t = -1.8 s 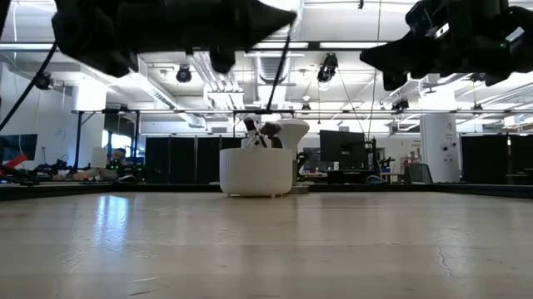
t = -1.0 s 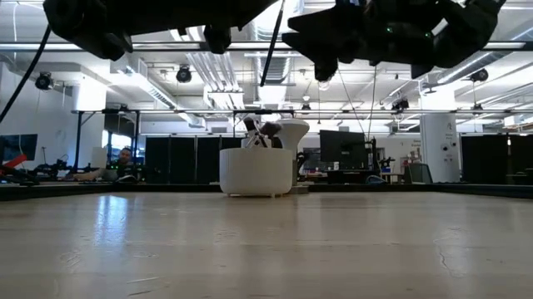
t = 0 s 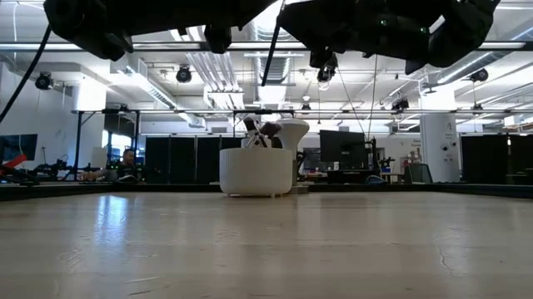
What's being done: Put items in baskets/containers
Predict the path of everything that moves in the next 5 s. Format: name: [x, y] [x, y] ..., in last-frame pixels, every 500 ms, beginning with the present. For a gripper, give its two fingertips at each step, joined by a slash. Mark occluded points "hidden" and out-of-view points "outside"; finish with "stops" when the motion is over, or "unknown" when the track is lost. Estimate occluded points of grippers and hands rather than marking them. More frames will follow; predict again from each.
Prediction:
thin black makeup brush: [275, 37] [275, 37] [275, 37] [275, 37] [275, 37] [277, 67] [274, 102] [271, 137] [272, 154] stops
robot's left gripper: outside outside outside outside outside [276, 11]/[277, 8] [222, 49]/[222, 48] [191, 50]/[191, 50] [179, 58]/[179, 58] [159, 61]/[159, 61] [142, 62]/[142, 62]
robot's right gripper: [279, 11]/[277, 19] [263, 23]/[262, 25] [272, 26]/[272, 27] [288, 5]/[282, 16] [275, 10]/[272, 17] [273, 41]/[273, 41] [275, 86]/[275, 86] [266, 120]/[266, 120] [271, 123]/[273, 126] [292, 101]/[292, 101] [346, 72]/[346, 72]

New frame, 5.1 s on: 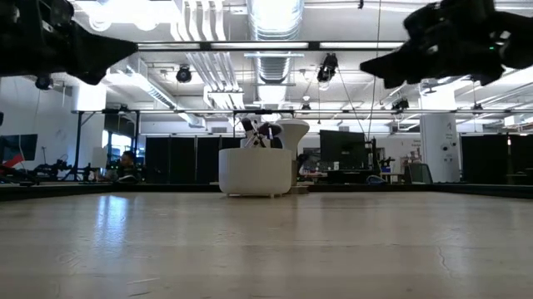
robot's left gripper: [139, 60]/[139, 60] [132, 62]/[132, 62] [133, 65]/[133, 65] [134, 70]/[134, 70] [135, 72]/[135, 72] [135, 74]/[135, 74] [136, 76]/[136, 76] [138, 80]/[138, 80] stops
robot's right gripper: [357, 67]/[357, 67] [395, 48]/[395, 48] [415, 46]/[415, 46] [426, 30]/[426, 30] [414, 52]/[414, 52] [410, 52]/[410, 52] [408, 60]/[408, 60] [405, 87]/[405, 87] stops

